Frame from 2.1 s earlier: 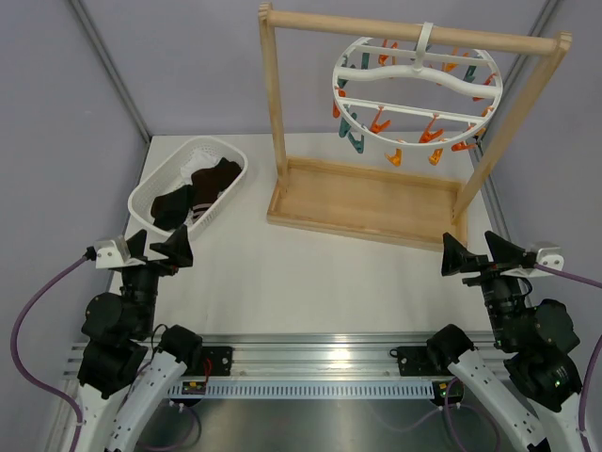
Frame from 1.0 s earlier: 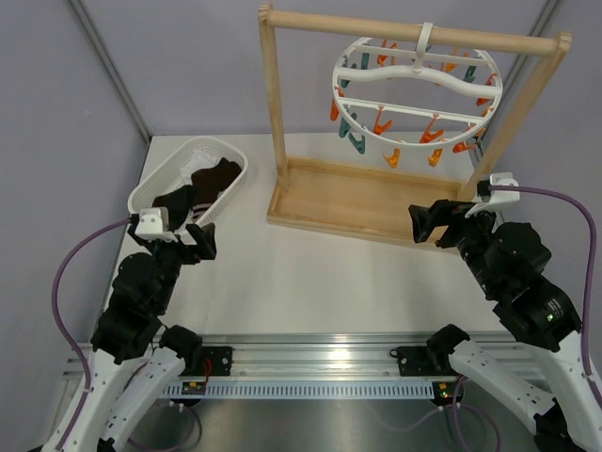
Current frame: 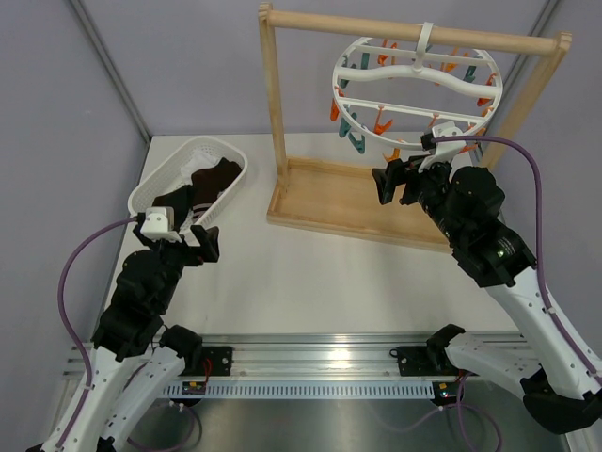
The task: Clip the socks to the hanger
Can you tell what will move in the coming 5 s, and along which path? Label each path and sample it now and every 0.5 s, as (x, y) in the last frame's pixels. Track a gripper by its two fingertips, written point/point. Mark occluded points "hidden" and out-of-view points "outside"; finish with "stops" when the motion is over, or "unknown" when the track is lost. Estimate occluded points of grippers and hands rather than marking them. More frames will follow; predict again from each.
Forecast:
robot's left gripper: (180, 227)/(217, 227) (180, 227)/(217, 227) (180, 227)/(216, 227) (180, 227)/(216, 227) (179, 227)/(216, 227) (180, 227)/(216, 227) (200, 224)/(235, 226) (211, 218)/(244, 222) (211, 216)/(244, 214) (187, 191)/(219, 177) (176, 196)/(203, 188)
robot's right gripper: (375, 169)/(410, 158) (372, 164)/(408, 151) (369, 158)/(401, 146) (373, 154)/(401, 146) (371, 153)/(402, 146) (366, 154)/(394, 148) (379, 149)/(393, 146) (386, 152)/(394, 152) (382, 152)/(389, 153) (382, 153)/(389, 154) (384, 158)/(391, 158)

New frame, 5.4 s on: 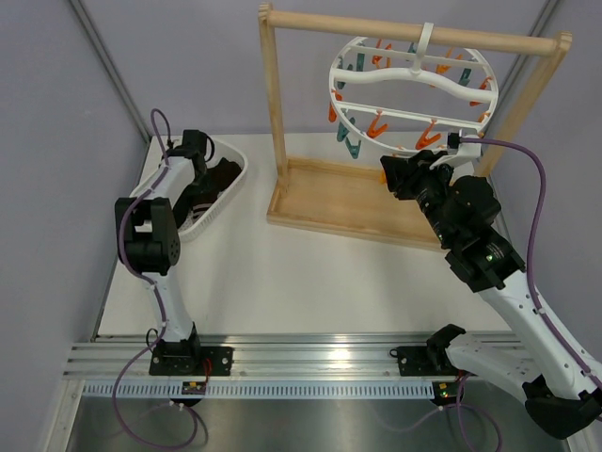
black sock: (174, 207) (182, 201) (192, 193) (224, 186) (265, 232) (288, 259) hidden (255, 252) (265, 259) (270, 264) (270, 264)
robot's left gripper: (172, 201)/(196, 196) (180, 203)/(189, 201) (183, 198)/(183, 198) (227, 160)/(228, 160) (279, 248)/(279, 248) (278, 230)/(278, 230) (221, 226)/(221, 226) (286, 233)/(298, 261) (265, 239)/(299, 249) (264, 271)/(286, 261) (269, 269)/(284, 257)
robot's right gripper: (385, 158)/(392, 158) (385, 159)/(392, 159) (385, 159)/(392, 159) (386, 158)/(393, 158) (391, 160)/(398, 160) (391, 161)/(398, 161) (392, 161)/(399, 161) (397, 163)/(404, 163) (396, 163)/(403, 163) stops

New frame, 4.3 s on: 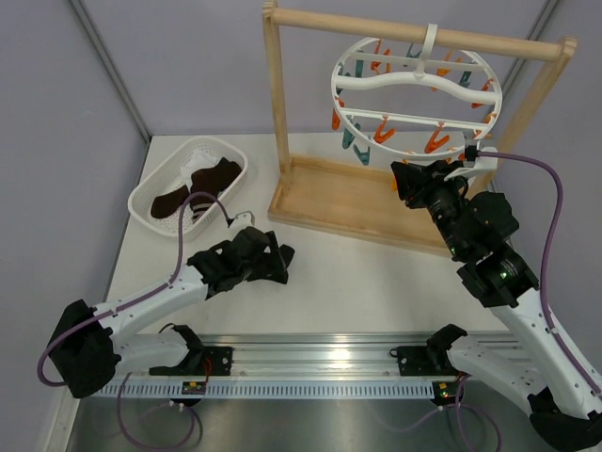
black sock: (270, 264) (270, 264) (270, 264) (270, 264) (268, 262) (281, 239) (318, 208) (346, 216) (355, 212) stops
white round clip hanger: (417, 96) (417, 96) (417, 96) (417, 96) (417, 96) (416, 96) (415, 96) (413, 94) (409, 91) (404, 89) (397, 87)
robot's left gripper: (254, 270)/(283, 263) (265, 273)/(282, 261) (271, 269)/(284, 258) (273, 266)/(283, 257) (274, 264)/(276, 262) (281, 226)/(282, 226) (322, 192)/(322, 192) (353, 208)/(353, 209) (355, 200)/(355, 200) stops
robot's right gripper: (396, 164)/(403, 164) (392, 164)/(399, 164) (391, 164)/(398, 164) (391, 164)/(398, 164) (391, 164)/(397, 164) (387, 162)/(394, 162) (380, 157)/(387, 157) (374, 156)/(381, 156) (369, 158)/(375, 157) (365, 158)/(372, 157) (359, 161)/(366, 158)

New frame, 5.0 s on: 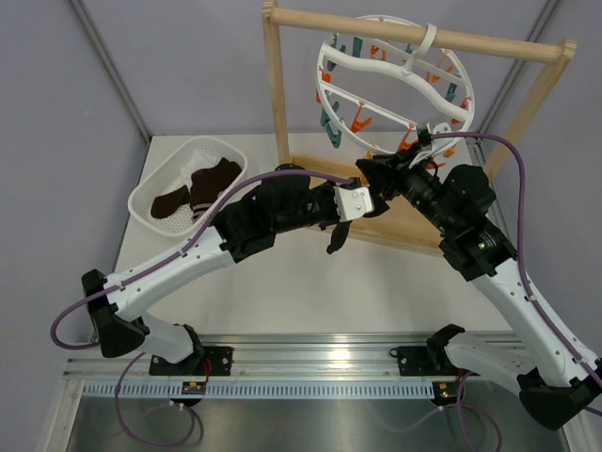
black sock: (357, 214) (352, 210) (350, 216) (351, 219) (351, 220) (350, 219) (346, 209) (349, 206) (354, 210) (358, 213) (344, 191)
white round clip hanger: (396, 87) (389, 87) (387, 89) (387, 90) (387, 91) (386, 91) (386, 92) (386, 93) (393, 96) (410, 101) (417, 100)
robot's left gripper: (359, 199)/(359, 199) (355, 193)/(355, 193) (355, 204)/(356, 204) (357, 204)/(357, 204) (354, 199)/(354, 199) (355, 199)/(355, 199) (354, 190)/(354, 191) (360, 188)/(360, 188) (358, 182)/(359, 187) (356, 185)/(357, 189) (339, 167)/(356, 206)
robot's right gripper: (359, 162)/(365, 159) (355, 170)/(361, 166) (357, 173)/(363, 169) (356, 173)/(363, 169) (357, 174)/(363, 170) (357, 175)/(363, 171) (357, 177)/(363, 172) (358, 176)/(365, 172) (362, 177)/(368, 173) (344, 200)/(370, 178) (358, 213)/(385, 191)

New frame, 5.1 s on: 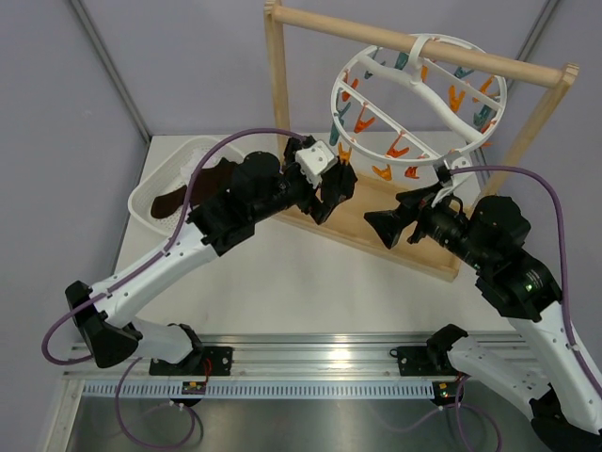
black sock: (340, 185) (353, 194) (341, 188) (348, 188) (336, 182) (340, 178) (340, 178) (339, 172) (337, 168) (335, 165) (335, 163)
white round clip hanger: (419, 100) (418, 100) (418, 100) (418, 99) (409, 90) (415, 89) (418, 93) (420, 93) stops
robot's left gripper: (318, 164)/(344, 195) (236, 196)/(272, 207) (219, 212)/(255, 222) stops
robot's right gripper: (367, 213)/(397, 195) (398, 201)/(436, 199) (397, 188)/(434, 188) (390, 176)/(415, 176) (365, 177)/(386, 175) (355, 179)/(376, 176) (383, 177)/(409, 176) (383, 173)/(409, 171) (371, 178)/(397, 171) (355, 179)/(377, 171) (338, 177)/(360, 169)

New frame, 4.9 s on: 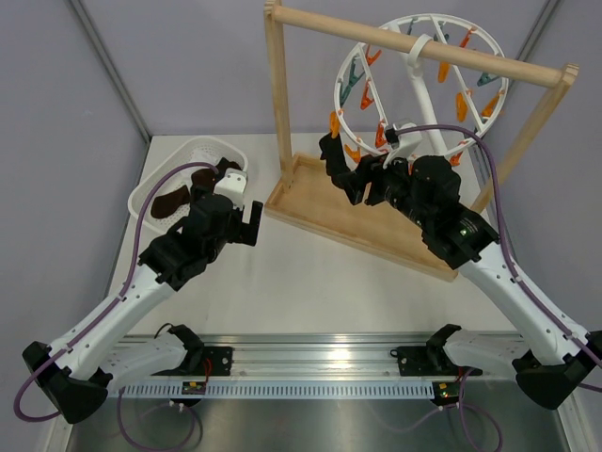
robot's left gripper: (218, 211)/(254, 221) (218, 211)/(254, 221) (219, 212)/(255, 222) (219, 213)/(255, 223) (220, 213)/(256, 224) (260, 204)/(292, 212) (335, 198)/(363, 217) (361, 178)/(389, 196) (366, 161)/(392, 174) (369, 163)/(391, 173) (376, 166)/(382, 168)
robot's right gripper: (340, 176)/(361, 169) (355, 182)/(379, 175) (372, 181)/(399, 173) (367, 178)/(395, 167) (360, 177)/(387, 166) (357, 170)/(384, 160) (372, 165)/(399, 161) (377, 167)/(403, 162) stops

